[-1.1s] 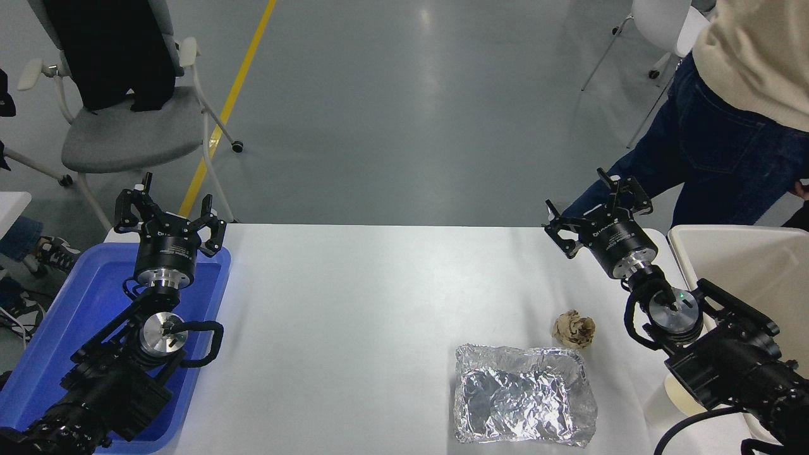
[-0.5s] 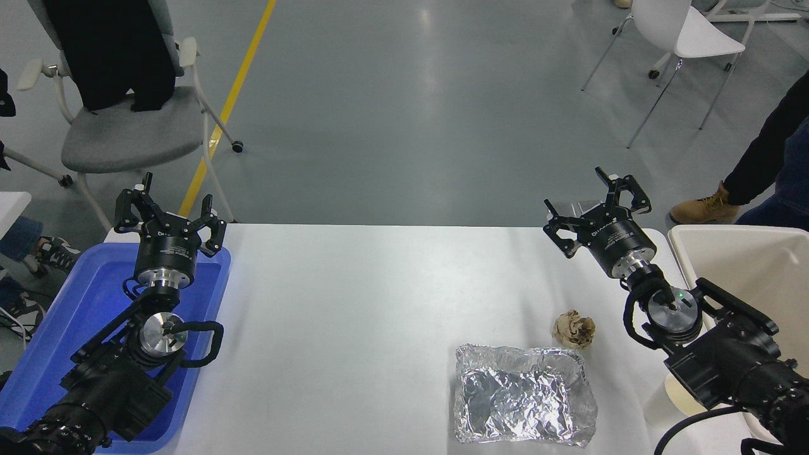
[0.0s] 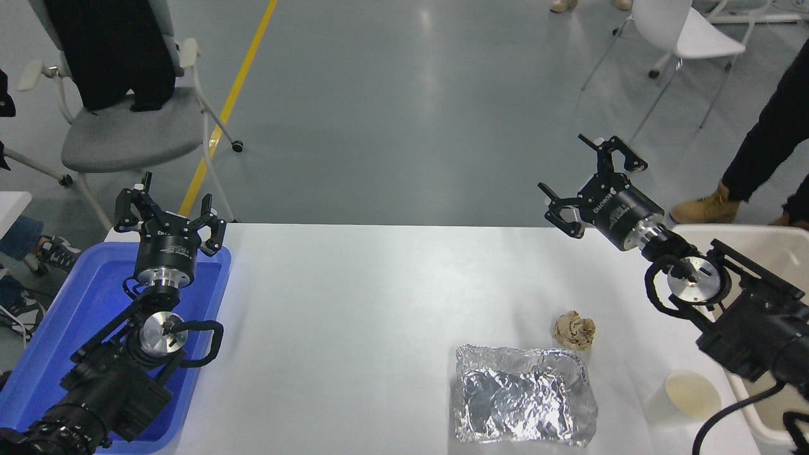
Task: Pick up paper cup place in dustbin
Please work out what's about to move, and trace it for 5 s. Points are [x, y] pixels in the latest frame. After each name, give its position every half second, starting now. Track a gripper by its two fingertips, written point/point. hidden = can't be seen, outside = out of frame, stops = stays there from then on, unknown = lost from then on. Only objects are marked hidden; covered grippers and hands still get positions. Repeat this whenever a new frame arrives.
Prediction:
robot's right gripper: [575, 139]/[539, 183] [527, 145]/[540, 194] [566, 237]/[616, 251] [623, 255]/[691, 256] [634, 244]/[708, 241] [719, 282]/[794, 270] [764, 354]/outside [727, 375]/[788, 372] [705, 386]/[761, 383] [703, 399]/[746, 397] [706, 395]/[706, 395]

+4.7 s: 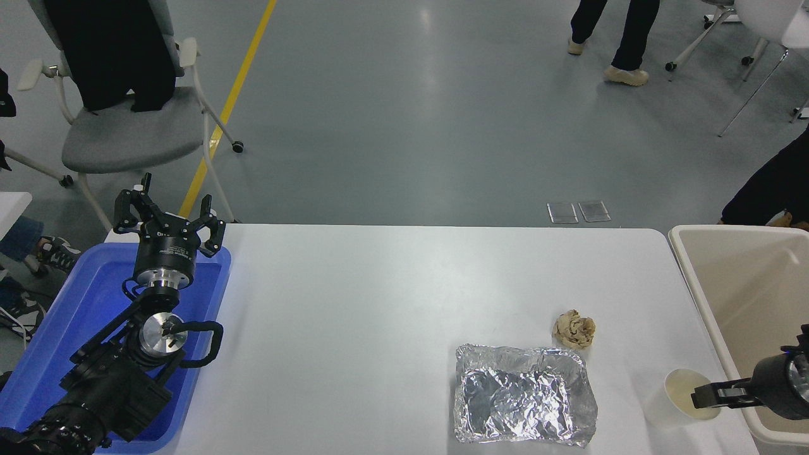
white paper cup: [683, 398] [688, 387] [699, 363] [724, 291] [727, 230] [760, 222] [806, 265] [780, 293] [733, 344] hidden hidden
robot's right gripper: [716, 402]/[716, 402] [702, 393]/[702, 393] [725, 362]/[725, 362] [751, 299]/[751, 299] [750, 217]/[750, 217] [791, 210]/[791, 210] outside outside [776, 313]/outside [778, 287]/outside [755, 242]/[805, 269]

